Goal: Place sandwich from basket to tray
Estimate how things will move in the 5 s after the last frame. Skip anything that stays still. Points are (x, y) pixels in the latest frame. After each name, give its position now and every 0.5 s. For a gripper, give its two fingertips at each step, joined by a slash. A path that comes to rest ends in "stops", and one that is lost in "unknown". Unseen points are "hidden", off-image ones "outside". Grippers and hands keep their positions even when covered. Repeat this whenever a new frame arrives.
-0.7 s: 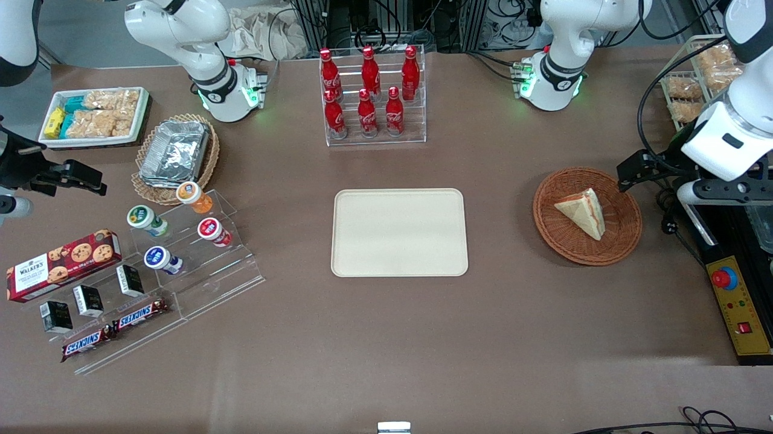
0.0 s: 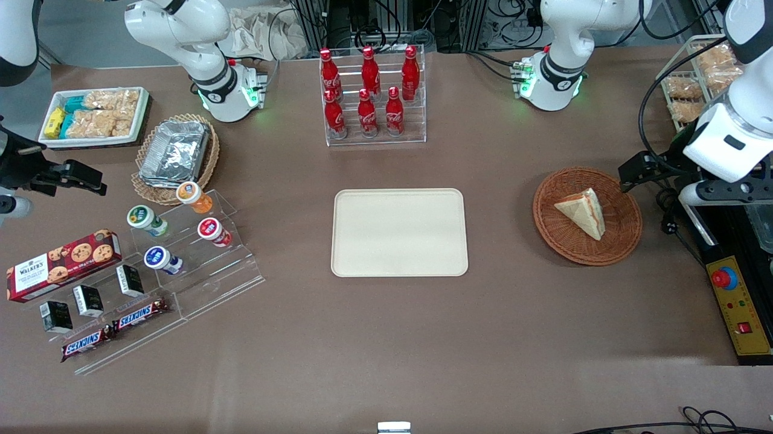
gripper: (622, 189)/(671, 187) (614, 179)/(654, 161) (601, 177)/(628, 150) (604, 180)/(630, 152) (606, 188)/(632, 161) (611, 192)/(635, 165) (614, 202)/(640, 177) (638, 196)/(662, 170) (617, 197)/(641, 172) (593, 199)/(616, 177) (585, 206)/(607, 185)

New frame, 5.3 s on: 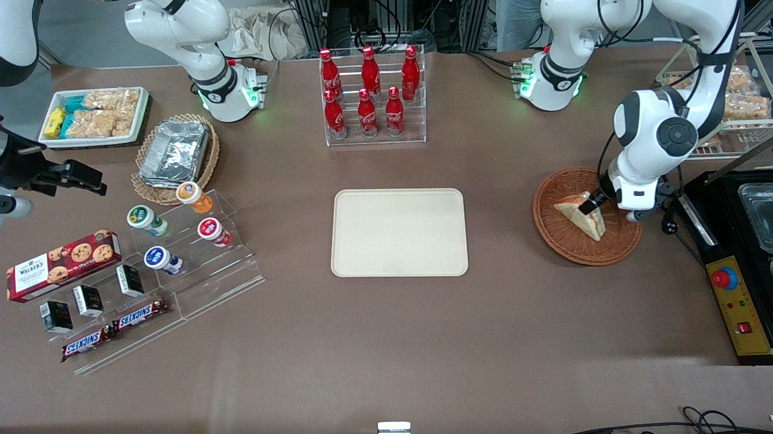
triangular sandwich: (583, 212) (583, 212) (583, 212) (583, 212) (583, 212) (541, 208) (499, 204) (464, 205) (457, 219) (452, 229) (452, 228)
gripper: (584, 209)/(606, 188) (598, 195)/(620, 173) (585, 209)/(607, 189) (577, 216)/(598, 196) (576, 217)/(587, 206) (593, 190)/(605, 183) (516, 166)/(526, 165) (456, 198)/(465, 199) (450, 217)/(459, 219) (440, 220)/(463, 223) (443, 217)/(481, 218)

